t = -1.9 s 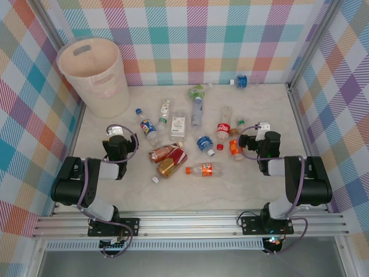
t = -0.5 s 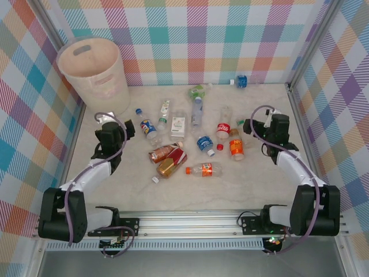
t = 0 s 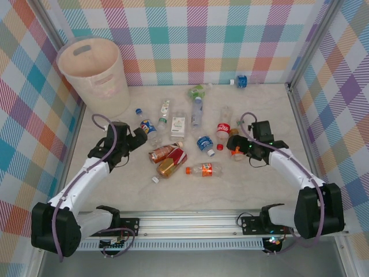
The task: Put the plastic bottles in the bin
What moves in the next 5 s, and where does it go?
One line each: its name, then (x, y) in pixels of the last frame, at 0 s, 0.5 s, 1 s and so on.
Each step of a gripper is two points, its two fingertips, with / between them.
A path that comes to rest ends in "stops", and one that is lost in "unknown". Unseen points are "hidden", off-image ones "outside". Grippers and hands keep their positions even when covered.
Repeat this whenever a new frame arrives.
orange-label bottle with tan cap: (236, 145) (236, 145) (238, 143) (218, 134) (202, 139) (191, 140) (176, 122) hidden (79, 50) (80, 55) hidden
red-label cola bottle: (224, 128) (224, 128) (224, 128) (229, 128) (233, 129) stops
robot's left gripper: (124, 146)/(141, 135) (131, 152)/(147, 140) (145, 148)/(160, 138) (169, 137)/(183, 130) (190, 136)/(204, 129) (193, 141)/(204, 135) (190, 133)/(198, 128) (109, 81)/(120, 72) (76, 54)/(85, 43) (76, 55)/(84, 46) (88, 70)/(96, 60)
robot's right gripper: (231, 144)/(249, 151) (231, 152)/(247, 157) (232, 151)/(243, 154) (217, 139)/(226, 139) (197, 157)/(203, 154) (194, 154)/(201, 151) (188, 152)/(199, 143) (197, 138)/(212, 127) (205, 134)/(223, 127) (209, 132)/(229, 127) (210, 132)/(229, 128)

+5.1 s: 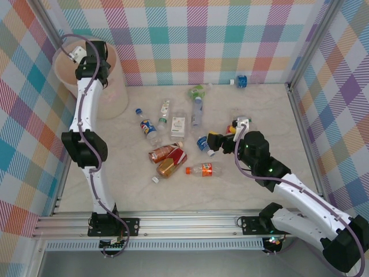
clear bottle with green band: (250, 131) (250, 131) (250, 131) (250, 131) (250, 131) (250, 128) (249, 121) (212, 121) (197, 125) (190, 124) (186, 123)
translucent white bin: (92, 77) (96, 87) stops
robot's left gripper: (87, 74)/(96, 65) (88, 77)/(97, 64) (93, 72)/(108, 56) (101, 71)/(115, 55) (141, 107)/(154, 93) (154, 120)/(168, 108) (164, 123)/(178, 112) (175, 125)/(190, 115) (185, 128)/(200, 120) (189, 129)/(200, 123) (188, 127)/(197, 122)
robot's right gripper: (210, 133)/(229, 129) (208, 134)/(227, 131) (235, 130)/(254, 135) (248, 137)/(266, 142) (245, 138)/(261, 140) (247, 139)/(259, 141) (246, 132)/(256, 134) (210, 136)/(218, 136) (195, 141)/(202, 140) (190, 139)/(196, 138) (187, 139)/(196, 137)

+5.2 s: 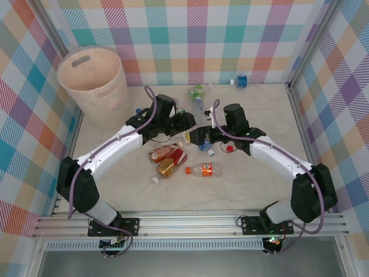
clear bottle with green band: (184, 123) (155, 105) (119, 81) (80, 50) (78, 54) (75, 62) (70, 66) hidden hidden hidden hidden
robot's left gripper: (184, 127)/(194, 123) (156, 113)/(167, 108) (113, 80)/(126, 74) (73, 54)/(86, 46) (76, 63)/(88, 58) (69, 71)/(80, 67) (58, 72)/(75, 67) (58, 70)/(80, 58) (102, 108)/(123, 95) (143, 149)/(164, 143) (157, 165)/(177, 170)
robot's right gripper: (187, 137)/(197, 135) (196, 133)/(209, 128) (207, 130)/(225, 128) (209, 130)/(227, 127) (210, 135)/(229, 133) (211, 135)/(229, 133) (211, 136)/(230, 133) (216, 131)/(235, 130) (217, 132)/(236, 132) (217, 134)/(236, 135) (217, 135)/(236, 137)

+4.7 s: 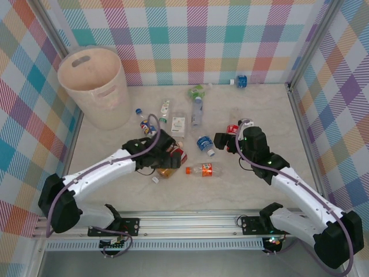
red and gold bottle: (171, 164) (172, 164) (175, 163) (177, 159) (171, 138) (144, 97) (104, 61) (89, 57) hidden hidden hidden
robot's left gripper: (153, 159)/(175, 160) (159, 164)/(179, 170) (165, 165)/(181, 170) (168, 160)/(181, 164) (163, 142)/(178, 144) (134, 100)/(149, 96) (97, 69)/(111, 61) (75, 62)/(87, 52) (81, 71)/(92, 62) (80, 80)/(95, 67) (86, 69)/(104, 54)
robot's right gripper: (217, 135)/(236, 137) (217, 136)/(236, 138) (217, 136)/(236, 138) (217, 136)/(236, 138) (213, 138)/(232, 138) (211, 140)/(229, 139) (213, 136)/(232, 135) (213, 136)/(232, 135) (213, 136)/(232, 136) (214, 138)/(233, 137) (210, 147)/(228, 144)

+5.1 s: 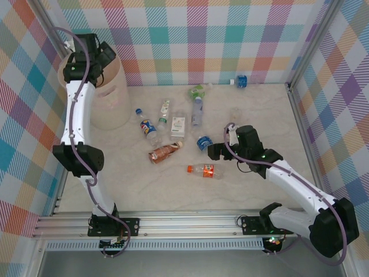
clear bottle with orange cap and label: (206, 171) (206, 171) (205, 173) (204, 170) (201, 163) (198, 155) (192, 148) (185, 140) (178, 134) (165, 122) hidden
robot's left gripper: (87, 67)/(104, 52) (104, 71)/(122, 57) (119, 94)/(135, 79) (112, 104)/(128, 89) (117, 110)/(133, 95) (137, 121)/(151, 108) (166, 132)/(180, 125) (176, 134)/(189, 129) (178, 133)/(187, 129) (166, 127)/(175, 121) (146, 97)/(155, 91)
robot's right gripper: (209, 149)/(227, 146) (207, 157)/(224, 154) (202, 167)/(218, 163) (200, 180)/(216, 171) (204, 180)/(215, 173) (198, 167)/(208, 161) (185, 149)/(194, 145) (176, 143)/(184, 138) (172, 146)/(184, 137) (173, 147)/(188, 133) (187, 137)/(206, 127)

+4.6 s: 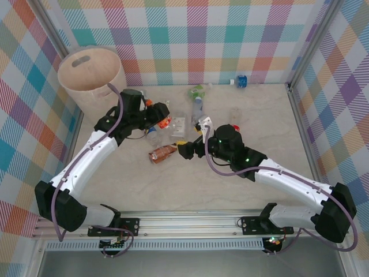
clear bottle with orange cap and label: (161, 118) hidden hidden hidden (99, 65) hidden hidden hidden hidden hidden hidden
robot's left gripper: (158, 117)/(167, 111) (134, 79)/(144, 73) (99, 53)/(107, 44) (81, 61)/(85, 49) (89, 70)/(92, 55) (95, 68)/(100, 46) (96, 61)/(108, 41) (104, 97)/(118, 81) (104, 122)/(120, 107) (102, 126)/(118, 111) (102, 127)/(119, 113)
robot's right gripper: (178, 142)/(195, 129) (190, 136)/(210, 127) (197, 138)/(217, 131) (204, 140)/(225, 134) (207, 141)/(228, 135) (221, 137)/(241, 138) (228, 139)/(247, 146) (230, 136)/(248, 144) (228, 131)/(245, 137) (224, 132)/(239, 137) (225, 134)/(236, 137)

